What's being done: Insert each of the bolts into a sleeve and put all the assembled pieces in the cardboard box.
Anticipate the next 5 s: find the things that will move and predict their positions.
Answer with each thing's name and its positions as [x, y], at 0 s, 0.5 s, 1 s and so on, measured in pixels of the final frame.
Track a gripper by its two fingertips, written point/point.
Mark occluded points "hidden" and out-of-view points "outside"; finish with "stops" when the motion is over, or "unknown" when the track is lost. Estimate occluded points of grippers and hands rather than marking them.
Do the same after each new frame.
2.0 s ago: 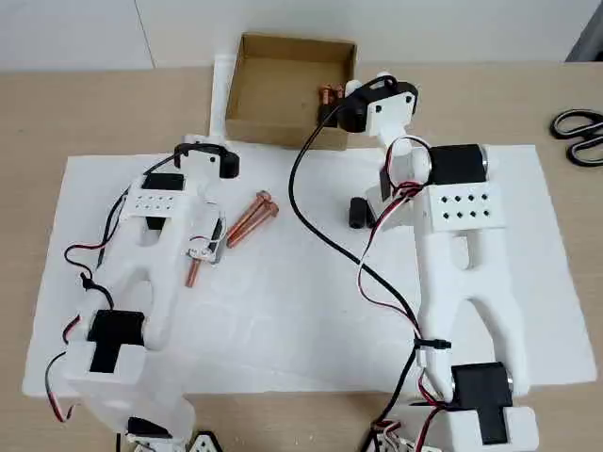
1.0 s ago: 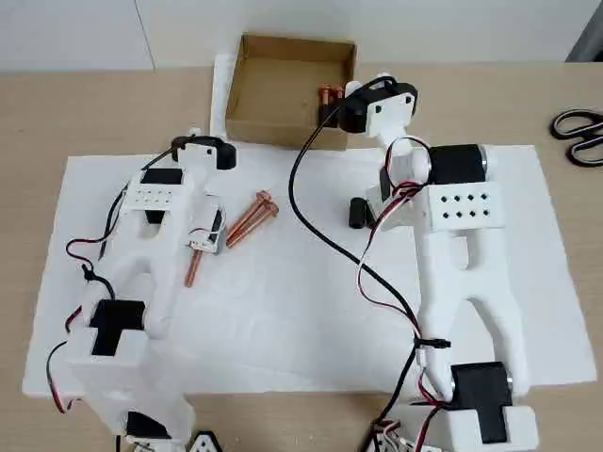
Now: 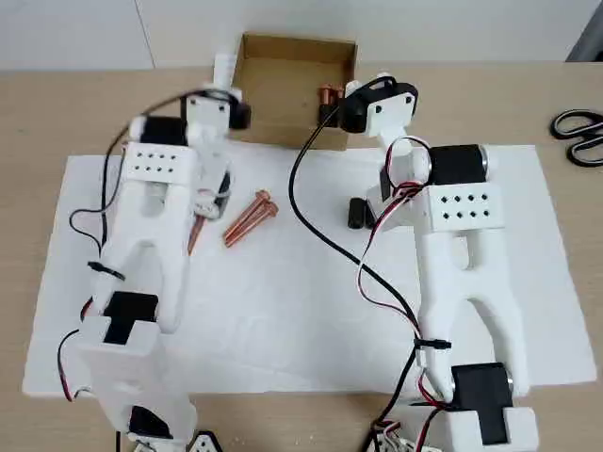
copper bolt: [200, 222] [179, 185] [167, 170] [199, 160] [231, 160] [260, 175] [289, 190] [301, 202] [303, 213] [305, 225] [305, 233]
black sleeve: hidden hidden [408, 245] [379, 256] hidden hidden [315, 266] [314, 267] [313, 271] hidden hidden
left gripper: [199, 203]/[212, 207] [177, 167]/[191, 171] [159, 170]/[176, 172] [191, 160]/[210, 158] [223, 159]/[243, 157] [252, 173]/[271, 172] [281, 187]/[300, 187] [294, 200]/[312, 200] [296, 211]/[314, 211] [297, 223]/[315, 224] [297, 230]/[316, 233]
right gripper: [388, 201]/[403, 195] [398, 217]/[415, 210] [398, 252]/[418, 244] [362, 260]/[382, 252] [334, 270]/[353, 260] [322, 271]/[341, 261] [310, 273]/[329, 262] [305, 275]/[323, 263] stops

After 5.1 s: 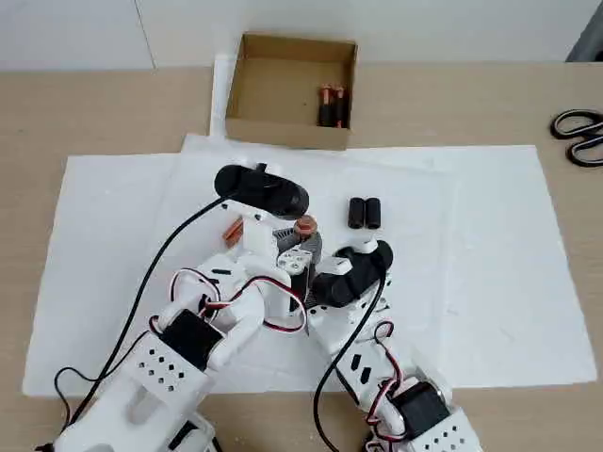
copper bolt: [304, 234] [303, 243] [302, 250] [304, 261] [305, 264] [305, 264] hidden hidden hidden hidden hidden
black sleeve: hidden hidden hidden [306, 271] [306, 271] [306, 271] hidden hidden [400, 90] hidden hidden
left gripper: [297, 232]/[316, 234] [295, 239]/[314, 243] [293, 246]/[313, 250] [291, 255]/[317, 263] [270, 243]/[303, 250] [244, 226]/[284, 230] [143, 247]/[182, 249] [84, 267]/[121, 268] [118, 270]/[155, 272] [127, 271]/[164, 274] [128, 271]/[166, 274]
right gripper: [301, 276]/[320, 264] [301, 276]/[319, 264] [299, 276]/[318, 264] [298, 275]/[318, 264] [297, 275]/[318, 264] [297, 274]/[318, 264] [332, 266]/[353, 258] [366, 218]/[387, 211] [384, 115]/[407, 107] [332, 46]/[351, 39] [299, 67]/[316, 60]

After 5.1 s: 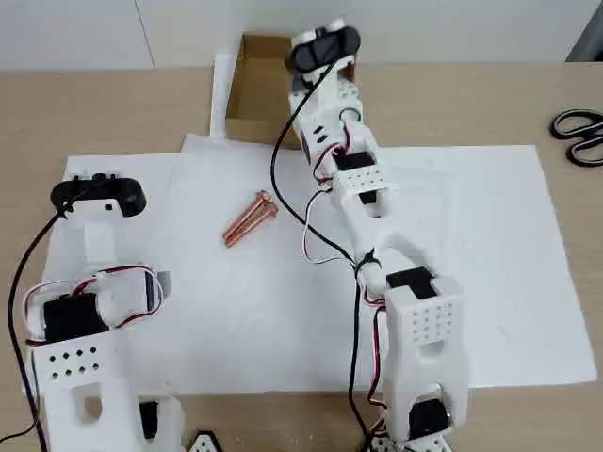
right gripper: [295, 75]/[311, 69] [290, 85]/[311, 77] [287, 74]/[315, 64] [303, 55]/[334, 45] [347, 59]/[384, 53] [415, 34]/[456, 33] [423, 85]/[463, 85] [396, 170]/[430, 168] [366, 204]/[394, 202] [362, 211]/[386, 209] [367, 212]/[383, 211]

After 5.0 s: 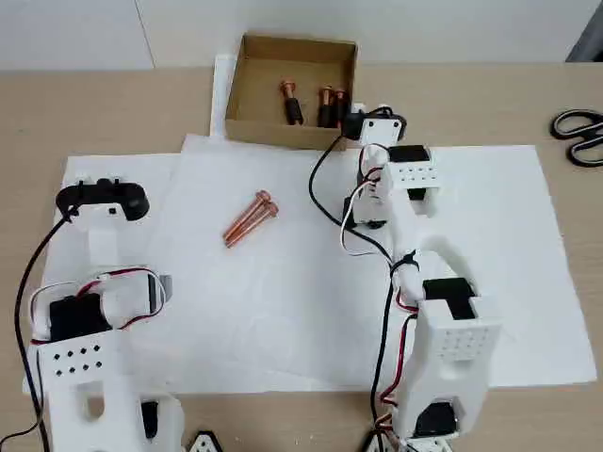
copper bolt: [246, 215] [246, 215] [246, 215] [246, 215] [243, 213] [238, 210] hidden hidden hidden [201, 163] [194, 205]
black sleeve: [375, 214] [407, 194] hidden hidden hidden hidden hidden hidden hidden [451, 191] [422, 213]
left gripper: [130, 274]/[168, 277] [128, 272]/[166, 275] [169, 231]/[198, 240] [220, 206]/[243, 220] [235, 200]/[253, 210] [238, 197]/[250, 204] [238, 186]/[250, 193] [238, 175]/[250, 181] [229, 155]/[243, 162] [198, 156]/[217, 161] [192, 195]/[214, 196]
right gripper: [367, 212]/[383, 211] [399, 189]/[415, 189] [421, 172]/[438, 173] [437, 171]/[455, 173] [442, 173]/[460, 175] [442, 173]/[460, 175] [445, 173]/[464, 175] [447, 173]/[467, 174] [452, 177]/[473, 177] [439, 202]/[463, 198] [388, 231]/[409, 225]

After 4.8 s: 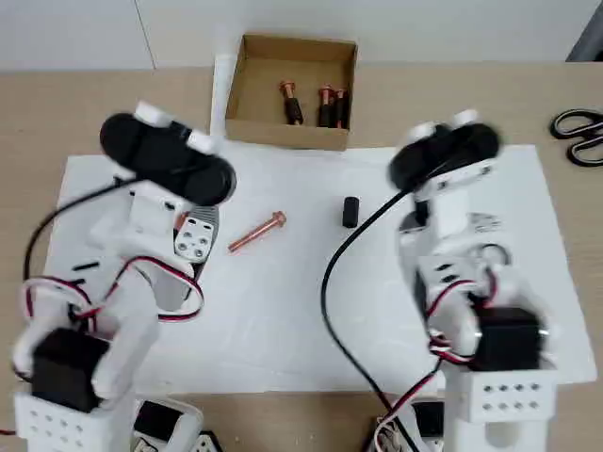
copper bolt: [184, 220] [208, 183] [247, 185] [270, 186] [278, 191] [288, 199] [289, 204] [285, 215] [282, 225] stops
black sleeve: [422, 213] hidden hidden [310, 255] [310, 253] [307, 256] [304, 259] [302, 259] stops
left gripper: [187, 203]/[209, 205] [200, 183]/[220, 183] [239, 185]/[259, 184] [263, 186]/[282, 185] [270, 190]/[289, 189] [281, 197]/[300, 196] [282, 203]/[301, 202] [279, 214]/[298, 213] [275, 223]/[294, 222] stops
right gripper: [410, 220]/[432, 216] [355, 248]/[375, 239] [321, 258]/[341, 249] [300, 263]/[321, 253] [300, 261]/[321, 250] [297, 264]/[318, 252] [295, 266]/[315, 254] [293, 266]/[313, 254] stops

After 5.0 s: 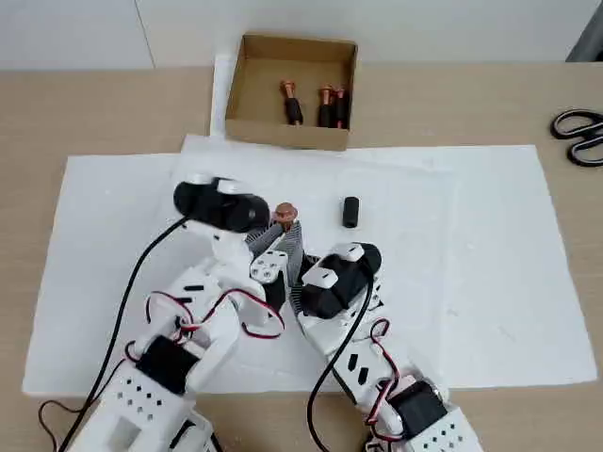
copper bolt: [285, 224] [286, 230] [290, 240] [297, 253] [324, 246] [355, 234] [387, 222] [395, 126] [373, 47] [338, 33] hidden
black sleeve: [299, 260] hidden hidden [300, 262] [325, 253] [356, 242] [387, 231] hidden hidden hidden hidden
left gripper: [279, 224]/[298, 223] [280, 230]/[299, 230] [283, 238]/[302, 241] [279, 248]/[308, 255] [243, 248]/[277, 253] [199, 246]/[236, 248] [155, 243]/[196, 242] [147, 244]/[188, 244] stops
right gripper: [290, 267]/[310, 256] [290, 267]/[310, 256] [290, 267]/[310, 257] [292, 267]/[312, 255] [316, 257]/[337, 247] [345, 245]/[368, 237] [375, 233]/[398, 228] [382, 141]/[405, 135] [360, 65]/[381, 58] [320, 60]/[338, 53] [302, 80]/[319, 73]

